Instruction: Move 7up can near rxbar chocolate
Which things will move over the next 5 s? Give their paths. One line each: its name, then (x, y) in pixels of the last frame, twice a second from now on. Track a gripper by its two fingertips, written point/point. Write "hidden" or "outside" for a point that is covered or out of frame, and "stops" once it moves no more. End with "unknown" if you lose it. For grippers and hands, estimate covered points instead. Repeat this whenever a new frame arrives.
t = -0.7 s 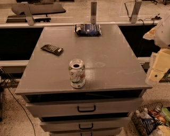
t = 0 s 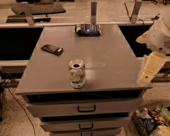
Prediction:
7up can: (77, 74) (77, 74) (77, 74) (76, 73) (74, 71) (82, 63) (90, 54) (89, 50) (88, 46) (85, 38) (81, 34)
robot gripper: (140, 83)/(137, 41) (117, 84)/(115, 46) (94, 85)/(94, 52) (77, 84)/(79, 58) (71, 83)/(75, 66) (78, 74)/(83, 58) (85, 65)/(90, 49) (85, 60)/(89, 45) (84, 56)/(89, 41) (82, 46)/(86, 35) (78, 42)/(82, 32)

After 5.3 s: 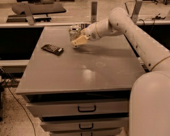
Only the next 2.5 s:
7up can: (75, 37) (71, 39) (67, 40) (65, 41) (63, 43) (63, 43)
robot gripper: (72, 44)/(76, 34) (68, 46)/(72, 36) (65, 47)/(69, 37) (62, 49)/(67, 39) (60, 54)/(66, 40) (66, 54)/(73, 36)

